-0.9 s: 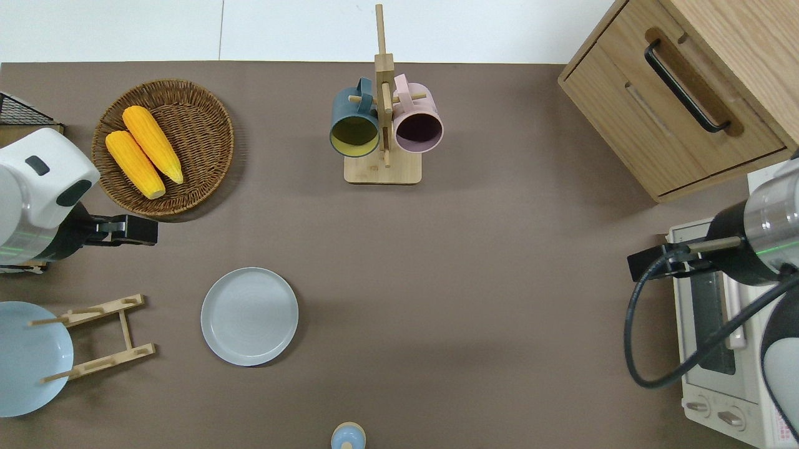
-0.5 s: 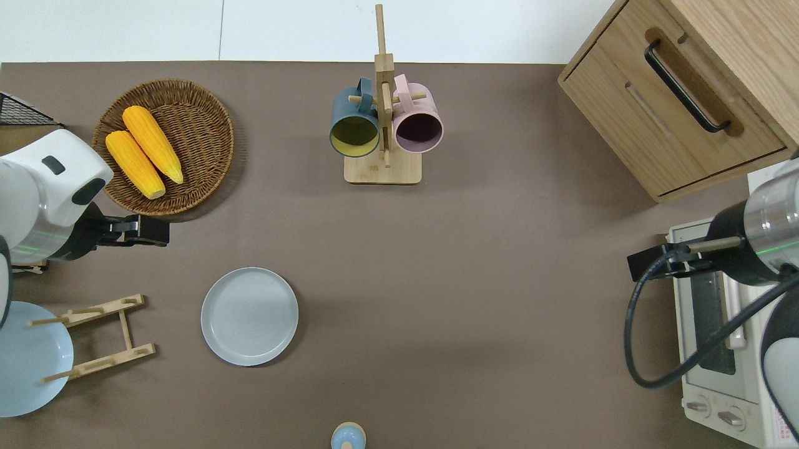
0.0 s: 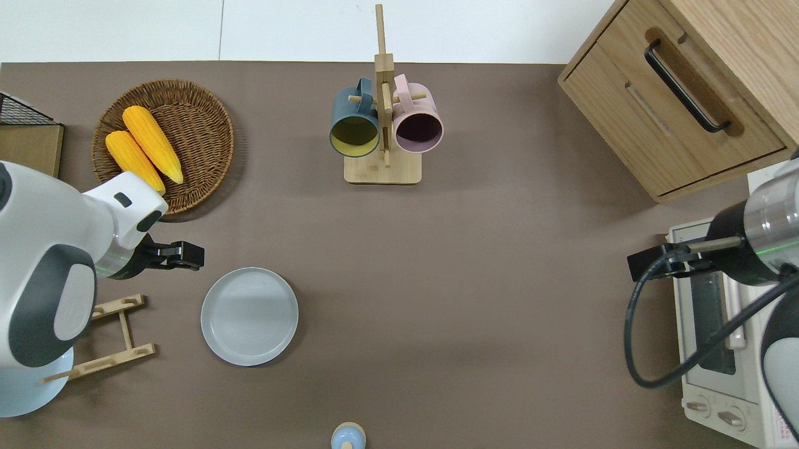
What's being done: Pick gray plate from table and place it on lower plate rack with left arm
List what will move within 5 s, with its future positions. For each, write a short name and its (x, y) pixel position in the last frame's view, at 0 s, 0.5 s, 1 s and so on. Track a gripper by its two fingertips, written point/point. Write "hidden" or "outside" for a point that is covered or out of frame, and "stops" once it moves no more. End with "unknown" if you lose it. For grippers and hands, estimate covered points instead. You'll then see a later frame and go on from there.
gray plate: (250, 317) (250, 317) (250, 317) (250, 317) (250, 315) (252, 313) (241, 299) (211, 286) (146, 307) (77, 326) (64, 329)
left gripper: (204, 251)/(202, 266) (217, 272)/(215, 286) (224, 284)/(221, 299) (230, 295)/(227, 313) (231, 299)/(228, 316) (227, 297)/(224, 311) (209, 281)/(204, 296) (178, 266)/(173, 281) (127, 278)/(124, 291) (75, 290)/(74, 304) (66, 290)/(66, 303)

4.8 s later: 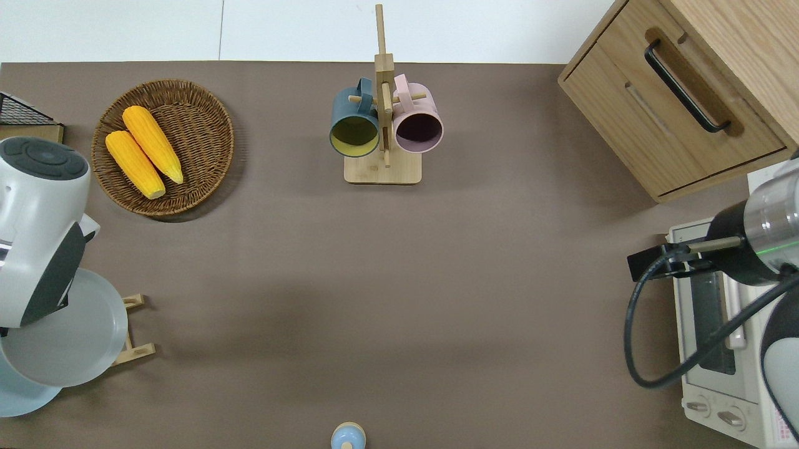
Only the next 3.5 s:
gray plate: (64, 328) (66, 330) (79, 331) (87, 334) stops
left gripper: (64, 292)/(64, 304) (68, 288)/(68, 301) (86, 286)/(85, 300) (135, 280)/(134, 300) (161, 265)/(160, 287) (171, 248)/(169, 268) (181, 231)/(178, 249) (171, 238)/(169, 258)

